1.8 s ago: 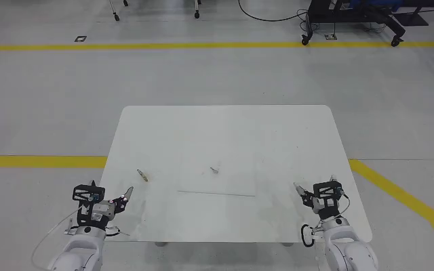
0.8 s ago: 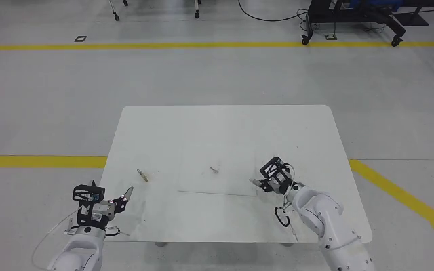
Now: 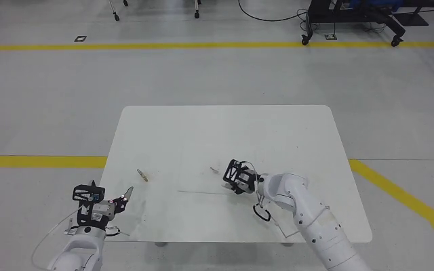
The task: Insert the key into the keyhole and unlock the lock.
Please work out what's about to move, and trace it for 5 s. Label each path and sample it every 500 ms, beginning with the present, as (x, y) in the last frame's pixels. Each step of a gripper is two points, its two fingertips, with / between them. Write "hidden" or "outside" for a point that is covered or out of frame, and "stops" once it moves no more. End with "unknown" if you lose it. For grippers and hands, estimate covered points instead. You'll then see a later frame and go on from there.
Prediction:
small silver key: (214, 170) hidden hidden hidden (231, 160) (231, 160) (231, 160) (225, 169) (214, 182) (204, 189) (203, 192)
robot's left gripper: (91, 183)/(135, 189) (91, 183)/(135, 189) (91, 183)/(135, 189) (91, 183)/(135, 189) (91, 183)/(135, 189) (92, 182)/(136, 189) (134, 186)/(136, 206) (151, 199)/(127, 212) (166, 203)/(172, 229) (180, 208)/(185, 223) (180, 208)/(185, 223)
robot's right gripper: (222, 188)/(232, 166) (214, 183)/(220, 167) (210, 180)/(217, 165) (213, 170)/(214, 169) (221, 161)/(222, 160) (231, 160)/(231, 160) (231, 160)/(231, 160) (230, 160)/(231, 160) (210, 187)/(210, 187) (203, 193)/(203, 193) (203, 193)/(203, 193)

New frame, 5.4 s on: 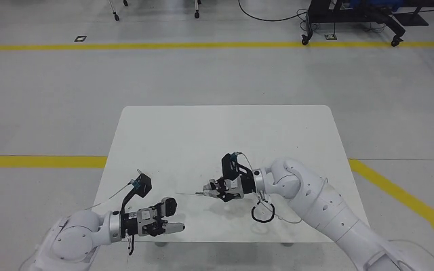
small silver key: (202, 194) (212, 186) (218, 195) (215, 194) (213, 195) (211, 191) (210, 189) (211, 190) (212, 190) (226, 173) (226, 173)
robot's left gripper: (175, 204)/(183, 230) (188, 183)/(189, 211) (202, 183)/(198, 208) (209, 191)/(208, 208) (211, 192)/(212, 201) (211, 192)/(211, 193) (209, 189)/(209, 190) (210, 190)/(210, 190) (201, 181)/(204, 196) (140, 180)/(158, 199) (122, 179)/(151, 190)
robot's right gripper: (203, 193)/(203, 193) (213, 186)/(213, 186) (221, 194)/(221, 193) (216, 192)/(216, 192) (214, 194)/(214, 194) (213, 193)/(213, 192) (216, 196)/(213, 187) (212, 193)/(212, 193) (214, 191)/(214, 190) (228, 174)/(228, 174) (228, 174)/(228, 174)

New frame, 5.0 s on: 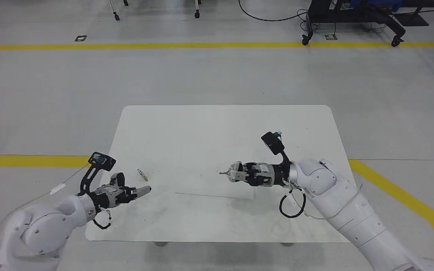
small silver key: (226, 173) (226, 173) (226, 173) (226, 173) (226, 173) (226, 167) (226, 158) (220, 157) (210, 166) (205, 175) (206, 178)
brass padlock: (142, 175) (142, 175) (142, 175) (142, 175) (150, 166) (165, 166) (181, 168) (195, 178) (199, 180) (197, 181) (195, 186)
robot's left gripper: (122, 179)/(151, 190) (117, 191)/(150, 177) (124, 185)/(153, 172) (130, 179)/(146, 171) (144, 172)/(144, 172) (161, 159)/(161, 159) (166, 158)/(166, 158) (195, 181)/(195, 181) (195, 179)/(195, 180) (195, 173)/(195, 173) (197, 174)/(198, 174)
robot's right gripper: (228, 174)/(228, 174) (228, 174)/(228, 174) (228, 174)/(228, 174) (228, 174)/(228, 174) (228, 174)/(228, 174) (228, 174)/(228, 174) (230, 162)/(229, 162) (224, 152)/(224, 152) (210, 167)/(210, 167) (207, 176)/(206, 175) (205, 179)/(205, 179)

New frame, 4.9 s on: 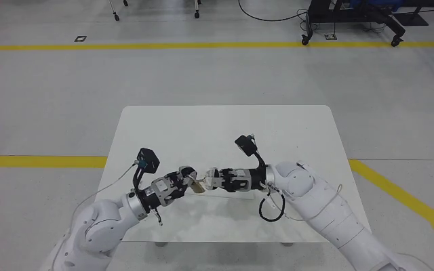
small silver key: (203, 180) (217, 169) (232, 157) (229, 160) (221, 168) (218, 174) (216, 178) (212, 182) stops
brass padlock: (195, 185) (192, 192) (188, 199) (188, 194) (191, 184) (194, 176) (198, 171) (203, 173) stops
robot's left gripper: (197, 172)/(197, 173) (196, 180)/(196, 180) (194, 192)/(194, 192) (196, 182)/(196, 181) (200, 180)/(200, 179) (195, 164)/(195, 164) (199, 171)/(200, 171) (205, 172)/(205, 172) stops
robot's right gripper: (204, 181)/(204, 181) (230, 157)/(230, 157) (237, 156)/(237, 155) (232, 166)/(232, 165) (221, 173)/(222, 173) (223, 168)/(223, 167) (218, 179)/(218, 179) (213, 183)/(213, 182) (213, 184)/(214, 183) (215, 180)/(215, 180) (214, 179)/(215, 179)

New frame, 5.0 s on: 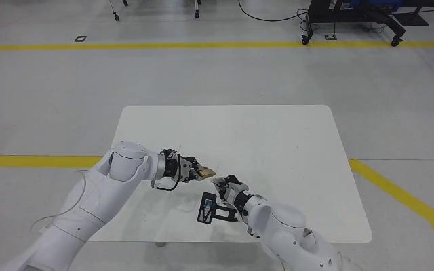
small silver key: (213, 180) (212, 181) (211, 182) (211, 177) (212, 166) (209, 157) (212, 162) (216, 169) (217, 169) (216, 165) (213, 158)
brass padlock: (205, 172) (205, 174) (206, 176) (205, 172) (202, 161) (200, 151) (203, 154) (208, 159) (209, 160) (209, 157) (206, 152)
robot's left gripper: (207, 171)/(207, 171) (208, 173)/(208, 173) (210, 175)/(210, 175) (209, 176)/(209, 176) (202, 155)/(202, 155) (201, 150)/(201, 150) (198, 142)/(198, 142) (207, 152)/(207, 152) (214, 161)/(214, 161) (211, 156)/(211, 156) (205, 148)/(205, 147)
robot's right gripper: (214, 179)/(214, 179) (213, 181)/(214, 180) (212, 182)/(212, 182) (211, 191)/(216, 172) (215, 189)/(225, 166) (213, 203)/(234, 161) (222, 188)/(223, 180) (220, 189)/(220, 189) (219, 190)/(219, 190) (218, 190)/(218, 189) (222, 204)/(224, 165)

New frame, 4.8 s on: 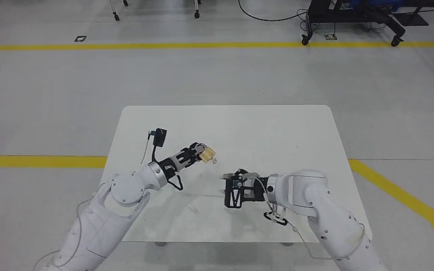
small silver key: (213, 160) (214, 156) (216, 155) (219, 157) (219, 159) (219, 161) (219, 161) (218, 162) (213, 173) (222, 184) (215, 180)
brass padlock: (205, 153) (206, 151) (208, 150) (211, 152) (211, 154) (211, 155) (211, 156) (210, 157) (207, 167) (218, 178) (211, 174)
robot's left gripper: (204, 147)/(205, 147) (205, 148)/(205, 148) (208, 144)/(208, 144) (210, 150)/(210, 149) (209, 152)/(210, 152) (209, 152)/(209, 152) (206, 147)/(206, 147) (205, 150)/(205, 149) (203, 159)/(203, 159) (216, 170)/(216, 170) (204, 166)/(205, 166)
robot's right gripper: (220, 193)/(221, 175) (220, 203)/(225, 159) (217, 179)/(221, 165) (218, 172)/(226, 154) (219, 168)/(225, 154) (221, 161)/(221, 161) (222, 161)/(222, 161) (226, 160)/(226, 159) (227, 180)/(241, 141) (231, 178)/(248, 137) (231, 178)/(248, 137)

